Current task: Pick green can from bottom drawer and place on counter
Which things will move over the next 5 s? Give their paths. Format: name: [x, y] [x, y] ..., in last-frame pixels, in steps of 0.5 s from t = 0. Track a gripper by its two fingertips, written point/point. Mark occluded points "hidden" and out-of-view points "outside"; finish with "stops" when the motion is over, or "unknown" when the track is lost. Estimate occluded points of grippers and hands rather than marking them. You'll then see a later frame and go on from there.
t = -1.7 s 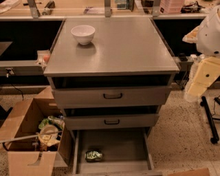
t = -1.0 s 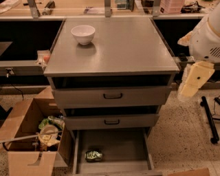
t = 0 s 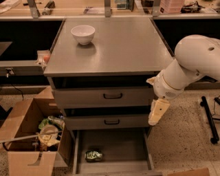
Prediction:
robot gripper with yellow fingers: [147, 81]/[151, 124] [136, 103]/[141, 144] [123, 125]/[129, 164] [121, 127]/[126, 165] [113, 132]/[118, 170] [105, 138]/[109, 173] [103, 140]/[107, 170] [102, 140]/[106, 168] [100, 141]/[103, 168] [98, 141]/[101, 168] [97, 142]/[99, 168]

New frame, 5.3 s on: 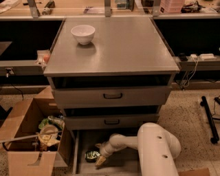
green can: [94, 156] [92, 156] [91, 158] [94, 158] [96, 158] [94, 155] [84, 149] [85, 143] [87, 127] [90, 120] [92, 105]
robot gripper with yellow fingers: [95, 145]/[97, 166] [93, 149]/[94, 161] [91, 151]/[92, 163] [94, 151]/[95, 164] [96, 151]/[99, 164] [94, 148]/[98, 162] [84, 140]/[87, 155] [85, 135]/[88, 150] [87, 119]/[90, 135] [90, 112]/[92, 129] [93, 96]/[94, 113]

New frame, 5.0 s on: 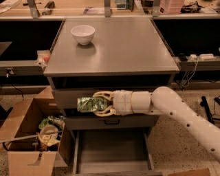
green can: [92, 105] [98, 87] [100, 77] [108, 61] [119, 44] [126, 42] [131, 41] [133, 40] [134, 40] stops
robot gripper with yellow fingers: [93, 96]/[94, 113] [98, 78]/[99, 97] [102, 69]/[101, 88] [110, 53]/[108, 71] [122, 36]/[118, 53] [131, 34]/[125, 48] [136, 34]/[129, 46] [138, 34]/[131, 45] stops

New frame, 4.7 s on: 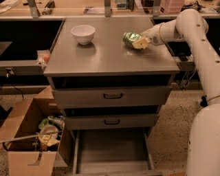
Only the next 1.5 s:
robot gripper with yellow fingers: [140, 34]/[133, 44] [140, 34]/[131, 45] [144, 30]/[130, 48] [148, 26]/[129, 51]

